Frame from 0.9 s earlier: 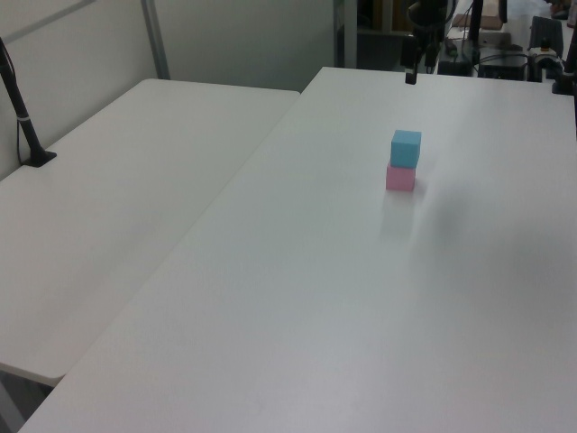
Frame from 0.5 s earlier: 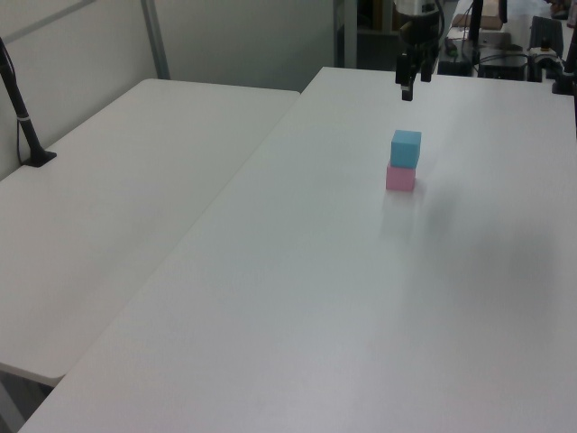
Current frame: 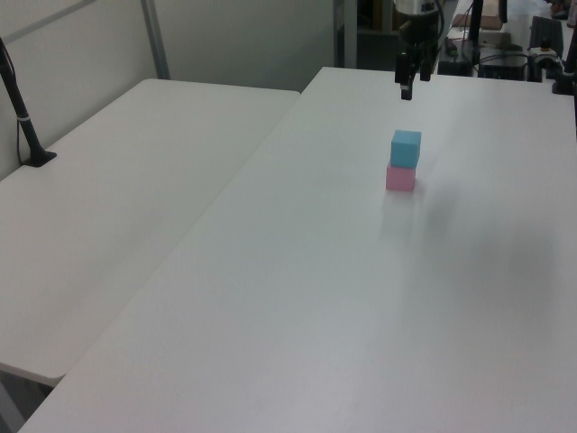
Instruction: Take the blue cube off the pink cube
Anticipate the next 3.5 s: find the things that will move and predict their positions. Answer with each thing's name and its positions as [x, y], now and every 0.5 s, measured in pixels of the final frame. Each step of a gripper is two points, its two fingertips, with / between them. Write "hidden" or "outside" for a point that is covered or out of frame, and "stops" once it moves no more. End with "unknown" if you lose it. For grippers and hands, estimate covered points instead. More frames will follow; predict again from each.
blue cube: [406, 149] [406, 149] [406, 150] [402, 149] [388, 133] [346, 145] [324, 161] [321, 165]
gripper: [425, 82]/[407, 100] [415, 99]/[400, 118] [413, 126]/[401, 149] [406, 142]/[400, 157] [392, 126]/[385, 140] [349, 134]/[341, 148] [324, 158]/[314, 172] [324, 136]/[308, 157]

